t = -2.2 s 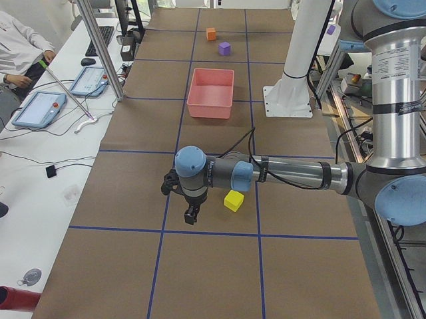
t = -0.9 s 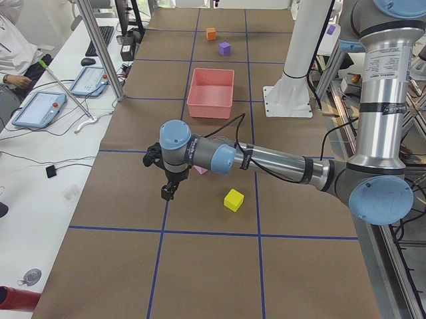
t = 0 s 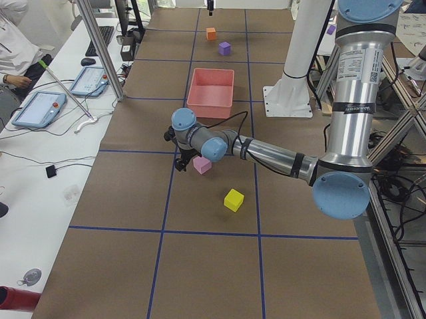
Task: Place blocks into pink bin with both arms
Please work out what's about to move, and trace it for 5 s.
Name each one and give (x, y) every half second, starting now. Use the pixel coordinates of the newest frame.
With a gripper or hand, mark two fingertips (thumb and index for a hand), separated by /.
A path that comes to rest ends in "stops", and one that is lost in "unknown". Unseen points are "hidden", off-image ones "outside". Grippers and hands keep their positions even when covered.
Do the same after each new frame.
pink block: (202, 165) (203, 165) (203, 164) (203, 158) (201, 148) (202, 119) (205, 95) (207, 96) (208, 97) hidden hidden
robot's left gripper: (185, 170)/(199, 157) (192, 164)/(205, 153) (194, 166)/(208, 156) (198, 167)/(207, 160) (197, 155)/(205, 148) (195, 122)/(200, 113) (205, 95)/(208, 87) (209, 95)/(212, 84) (203, 98)/(209, 85) (187, 129)/(199, 117) (184, 140)/(197, 129)
robot's right gripper: (211, 15)/(209, 9) (211, 16)/(209, 10) (211, 16)/(209, 10) (211, 16)/(209, 10) (211, 16)/(209, 10) (212, 16)/(210, 11) (212, 17)/(210, 11) (212, 19)/(210, 13) (213, 31)/(212, 26) (220, 45)/(215, 39) (225, 50)/(219, 44)

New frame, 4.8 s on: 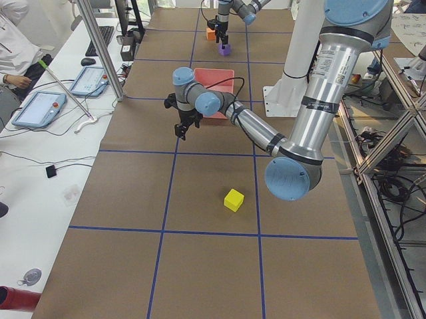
purple block: (224, 49) (224, 49) (221, 51) (213, 54) (209, 65) (209, 85) stops
robot's left gripper: (184, 139)/(197, 128) (184, 141)/(197, 130) (184, 141)/(197, 130) (184, 141)/(197, 130) (185, 144)/(198, 133) (188, 154)/(202, 143) (194, 174)/(208, 162) (209, 193)/(223, 180) (218, 206)/(229, 190) (223, 207)/(232, 191) (227, 207)/(237, 191)
robot's right gripper: (223, 49)/(218, 43) (227, 52)/(221, 46) (224, 53)/(221, 49) (211, 57)/(211, 53) (205, 60)/(208, 55) (206, 69)/(210, 63) (205, 67)/(208, 59) (199, 51)/(200, 43) (198, 38)/(197, 31) (200, 33)/(198, 26) (200, 32)/(199, 25)

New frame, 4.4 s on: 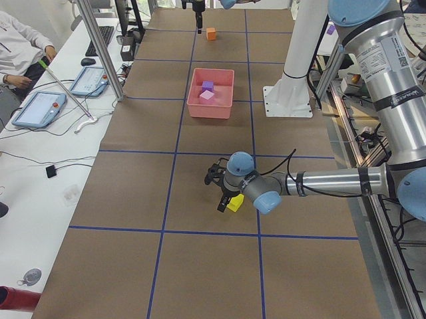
yellow block: (234, 201) (234, 197) (233, 193) (233, 187) (222, 147) (212, 107) (213, 96) (221, 104) (224, 106) stops
robot's left gripper: (222, 208)/(231, 191) (227, 206)/(237, 191) (229, 208)/(239, 193) (230, 192)/(236, 183) (212, 141)/(217, 133) (204, 101)/(208, 94) (211, 92)/(215, 85) (214, 92)/(219, 80) stops
robot's right gripper: (200, 34)/(198, 27) (200, 32)/(199, 25) (201, 32)/(200, 25) (203, 32)/(201, 25) (206, 26)/(203, 19) (208, 26)/(205, 19) (213, 24)/(209, 18) (216, 24)/(212, 18) (216, 25)/(212, 19) (211, 26)/(209, 20) (207, 31)/(206, 26)

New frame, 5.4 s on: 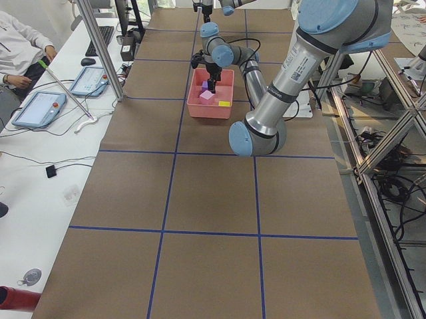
orange block: hidden hidden hidden hidden hidden (207, 34) (212, 49) (218, 64) (219, 79) (220, 84) (220, 84)
human hand on the left: (31, 80)/(29, 84) (31, 80)/(29, 84) (31, 80)/(29, 84) outside outside outside outside outside outside outside (40, 64)/(45, 68)
robot's left gripper: (214, 93)/(219, 82) (212, 95)/(218, 83) (212, 95)/(217, 84) (212, 95)/(217, 84) (211, 98)/(216, 87) (198, 118)/(206, 106) (182, 142)/(193, 129) (169, 163)/(183, 149) (170, 169)/(184, 154) (172, 187)/(183, 170) (173, 214)/(185, 193)
robot's right gripper: (208, 32)/(206, 27) (209, 32)/(208, 27) (210, 34)/(208, 28) (210, 35)/(208, 31) (205, 32)/(204, 28) (201, 33)/(201, 29) (204, 51)/(206, 47) (213, 67)/(215, 62) (215, 69)/(218, 62) (208, 55)/(210, 48) (202, 33)/(201, 26)

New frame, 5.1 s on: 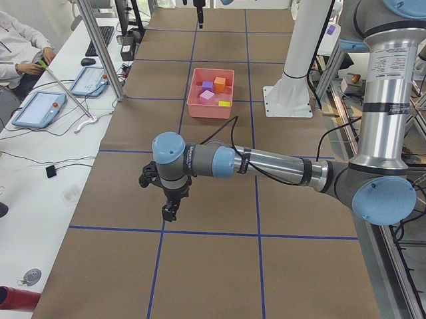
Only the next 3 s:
human hand on the right: (45, 58)/(48, 63) outside outside outside outside outside (47, 31)/(53, 33)
robot's left gripper: (174, 218)/(186, 197) (179, 227)/(190, 204) stops
robot's right gripper: (202, 28)/(200, 21) (204, 12)/(201, 6) (213, 4)/outside (221, 5)/outside stops

